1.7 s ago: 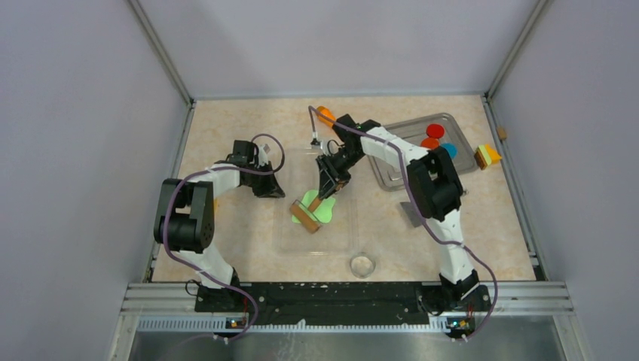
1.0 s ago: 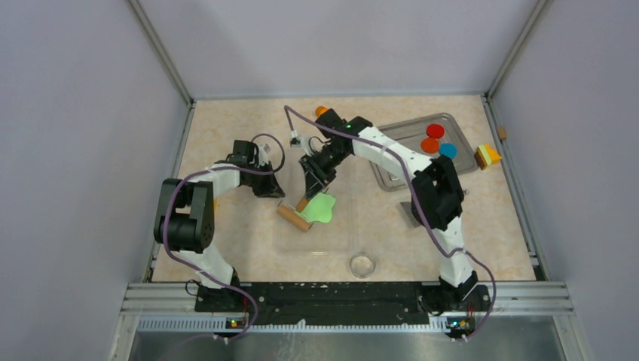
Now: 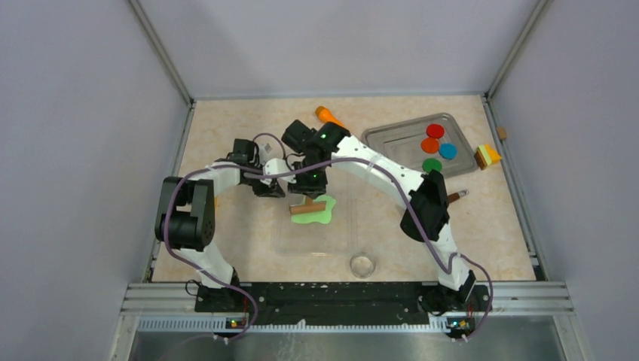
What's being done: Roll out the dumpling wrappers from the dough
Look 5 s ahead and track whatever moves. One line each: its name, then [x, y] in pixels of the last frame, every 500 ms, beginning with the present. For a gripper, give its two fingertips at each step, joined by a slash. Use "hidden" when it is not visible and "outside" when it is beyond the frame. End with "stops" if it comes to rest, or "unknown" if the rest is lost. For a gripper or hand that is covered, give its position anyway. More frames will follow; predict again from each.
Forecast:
wooden double-ended roller: [309, 196] [312, 208] [317, 193] [324, 173] [328, 180] [331, 182] [332, 182] [335, 182] [342, 172] [349, 162] [345, 166]
robot's right gripper: [313, 196]/[312, 188] [320, 211]/[317, 204] [319, 215]/[317, 208] [330, 173]/[334, 168] [328, 178]/[332, 177] [333, 183]/[338, 181] [336, 181]/[341, 180] [341, 180]/[346, 179] [344, 178]/[349, 177] [356, 170]/[361, 169] [344, 153]/[347, 151]

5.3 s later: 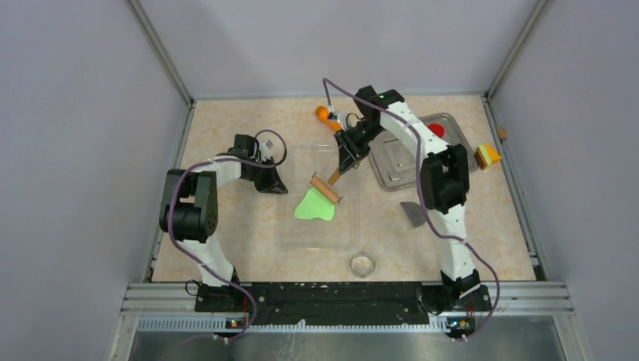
wooden double-ended roller: [338, 174] [338, 183] [334, 188] [324, 196] [306, 201] [340, 188] [380, 182] [379, 199] [384, 217] stops
robot's left gripper: [285, 191]/[286, 191] [285, 191]/[286, 191] [285, 191]/[285, 191] [285, 191]/[285, 191] [285, 191]/[285, 191] [281, 189]/[288, 186] [281, 172]/[291, 169] [279, 177]/[290, 175] stops
robot's right gripper: [341, 173]/[344, 171] [340, 184]/[344, 183] [336, 188]/[340, 187] [328, 196]/[332, 196] [310, 200]/[313, 198] [319, 188]/[320, 183] [391, 183]/[394, 175] [386, 194]/[387, 186] [394, 217]/[392, 208] [401, 230]/[397, 203] [369, 236]/[372, 223]

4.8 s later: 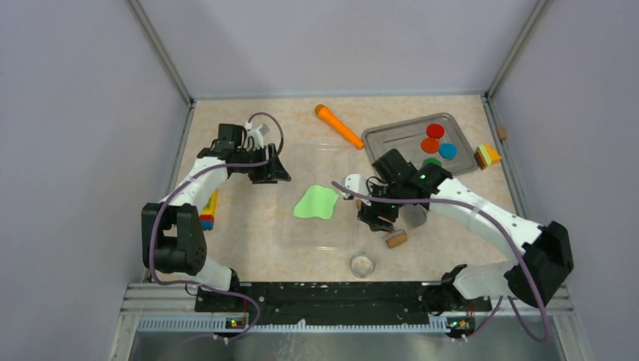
metal ring cutter: [362, 264] [362, 264] [362, 264] [362, 264] [352, 239] [327, 186] [321, 190] [318, 195] stops
robot's left gripper: [278, 180]/[290, 178] [273, 179]/[285, 176] [264, 174]/[276, 172] [262, 178]/[274, 175] [262, 180]/[274, 178] [267, 167]/[277, 165] [299, 183]/[307, 179] [307, 190]/[310, 189] [304, 193]/[308, 191] [305, 197]/[308, 195] [309, 197]/[313, 195]
robot's right gripper: [373, 228]/[374, 210] [364, 253]/[366, 240] [361, 254]/[362, 244] [365, 253]/[365, 247] [365, 247]/[365, 247] [333, 176]/[333, 176] [331, 186]/[331, 186] [327, 191]/[327, 191] stops

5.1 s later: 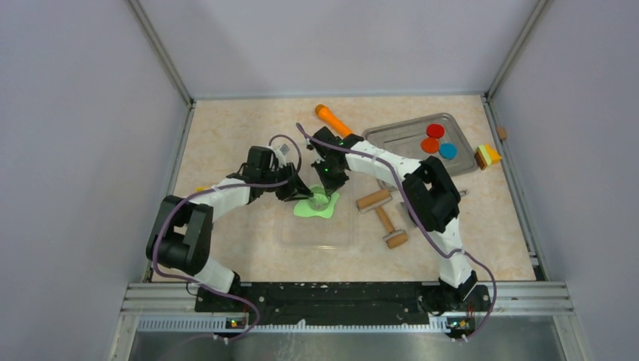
robot's left gripper: [309, 196]/[313, 194] [310, 197]/[310, 197] [310, 200]/[310, 200] [311, 200]/[311, 200] [312, 198]/[312, 198] [313, 198]/[313, 198] [313, 197]/[313, 197] [310, 198]/[312, 198] [311, 172]/[319, 173] [310, 186]/[315, 188] [316, 192]/[319, 194]
robot's right gripper: [329, 193]/[329, 193] [328, 193]/[328, 193] [328, 195]/[329, 195] [328, 195]/[328, 195] [330, 194]/[330, 194] [330, 194]/[330, 194] [330, 194]/[331, 194] [325, 195]/[330, 194] [330, 194]/[334, 186] [326, 214]/[323, 205] [324, 213]/[322, 206]

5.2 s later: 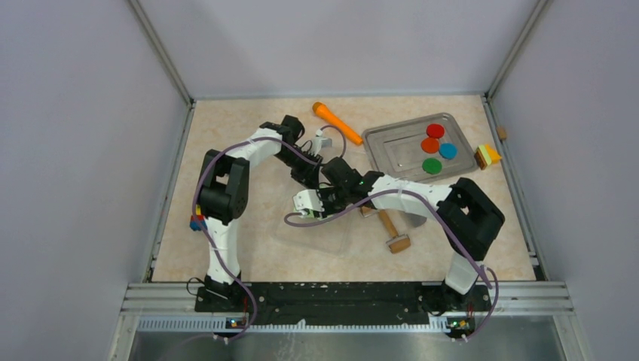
robot's left gripper: [317, 192]/[319, 193] [318, 192]/[319, 192] [317, 196]/[318, 196] [317, 196]/[317, 196] [317, 196]/[317, 196] [317, 194]/[317, 194] [315, 198]/[315, 198] [316, 198]/[316, 198] [296, 179]/[302, 180] [279, 190]/[285, 190] [284, 189]/[284, 189]
robot's right gripper: [322, 211]/[320, 205] [323, 214]/[322, 211] [323, 214]/[322, 210] [323, 212]/[323, 212] [322, 214]/[322, 213] [318, 212]/[318, 212] [320, 216]/[320, 216] [316, 217]/[316, 216] stops

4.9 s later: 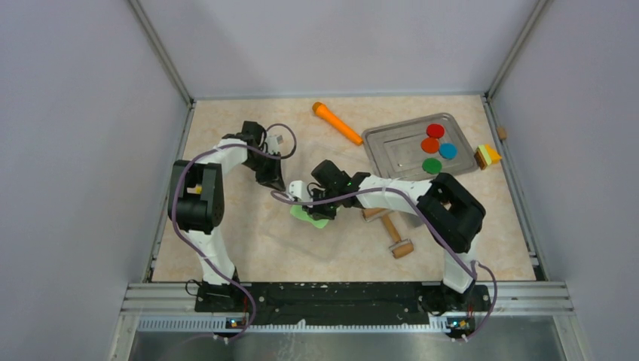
robot's right gripper: [314, 217]/[314, 217] [312, 216]/[312, 215] [311, 214]/[311, 214] [313, 209]/[313, 209] [314, 203]/[314, 203] [311, 204]/[311, 204] [313, 210]/[313, 210] [318, 215]/[318, 214] [318, 215]/[318, 215] stops

